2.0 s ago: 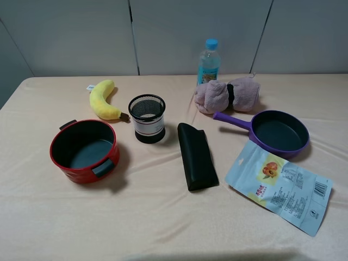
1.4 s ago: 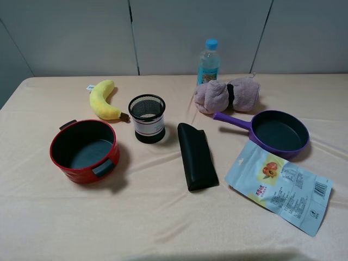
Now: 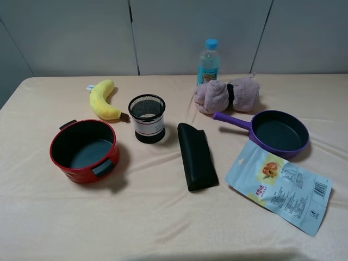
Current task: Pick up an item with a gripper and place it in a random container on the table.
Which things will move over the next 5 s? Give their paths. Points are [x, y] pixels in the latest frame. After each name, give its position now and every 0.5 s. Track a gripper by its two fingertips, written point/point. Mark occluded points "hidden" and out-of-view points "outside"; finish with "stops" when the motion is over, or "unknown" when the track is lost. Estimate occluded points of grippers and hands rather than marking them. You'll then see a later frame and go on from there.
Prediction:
black robot gripper: outside outside [333, 108]/[347, 91] [250, 101]/[303, 81] [192, 112]/[243, 95] [172, 127]/[219, 115] [165, 145]/[209, 134] [168, 154]/[209, 141] [174, 158]/[212, 145] [175, 160]/[212, 146] [179, 160]/[210, 148]

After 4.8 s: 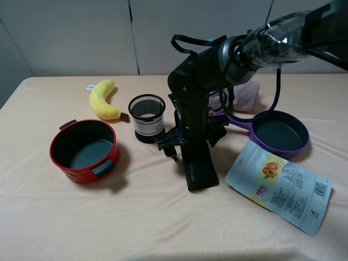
black glasses case: [197, 158] [197, 157] [197, 157] [200, 148] [208, 139] [233, 131] [266, 123] [298, 116] [299, 130] [295, 136] [290, 134]
black robot gripper: [176, 161]/[212, 147] [186, 158]/[205, 150] [187, 158]/[205, 151] [190, 149]/[209, 142] [197, 139]/[218, 131] [221, 131]/[243, 122] [252, 122]/[273, 115] [284, 115]/[303, 108] [285, 127]/[305, 122] [282, 134]/[301, 129] [277, 132]/[296, 127]

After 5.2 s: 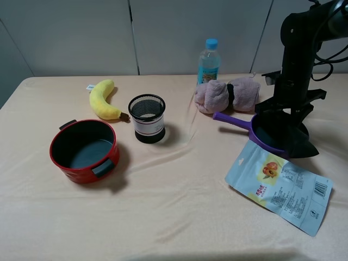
black robot gripper: [276, 130]/[294, 126] [265, 132]/[301, 127] [268, 122]/[306, 116] [271, 111]/[311, 104] [281, 104]/[326, 97] [291, 98]/[340, 90] outside outside outside outside outside

